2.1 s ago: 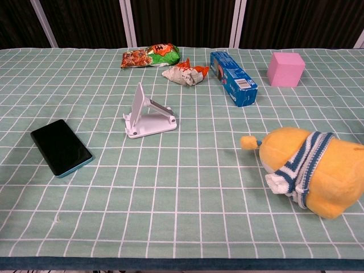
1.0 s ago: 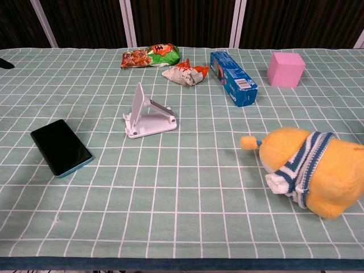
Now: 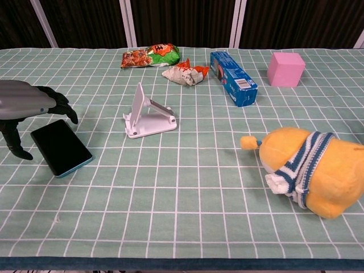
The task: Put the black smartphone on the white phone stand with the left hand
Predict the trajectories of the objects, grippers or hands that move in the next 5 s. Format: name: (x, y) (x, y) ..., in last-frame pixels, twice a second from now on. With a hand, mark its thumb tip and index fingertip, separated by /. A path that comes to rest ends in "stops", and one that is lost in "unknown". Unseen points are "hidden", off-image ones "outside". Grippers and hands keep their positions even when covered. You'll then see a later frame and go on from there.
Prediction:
black smartphone: (61, 148) (61, 148) (61, 148) (61, 148) (61, 148) (61, 149) (60, 145) (69, 115) (84, 86) (101, 77) (115, 77)
left robot hand: (31, 158)/(76, 122) (40, 165)/(82, 131) (43, 167)/(82, 135) (45, 167)/(83, 137) (47, 166)/(82, 138) (46, 166)/(80, 140) (45, 163)/(81, 137) (55, 133)/(85, 104) (77, 104)/(94, 74) (104, 92)/(107, 66) (121, 85)/(117, 68)

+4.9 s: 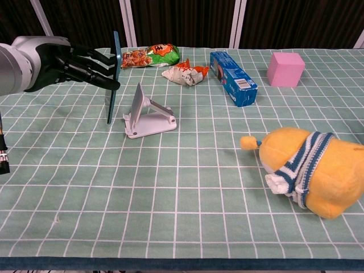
black smartphone: (113, 78) (124, 76) (128, 82) (130, 86) (130, 88) (131, 90) (133, 90) (133, 90) (129, 86) (139, 88) (139, 88)
left robot hand: (119, 86)/(115, 68) (130, 79)/(125, 68) (133, 84)/(127, 69) (135, 88)/(129, 72) (135, 90)/(129, 73) (136, 92)/(130, 76) (138, 93)/(131, 76) (137, 93)/(131, 76) (131, 86)/(127, 72) (131, 91)/(132, 75) (120, 91)/(117, 65)

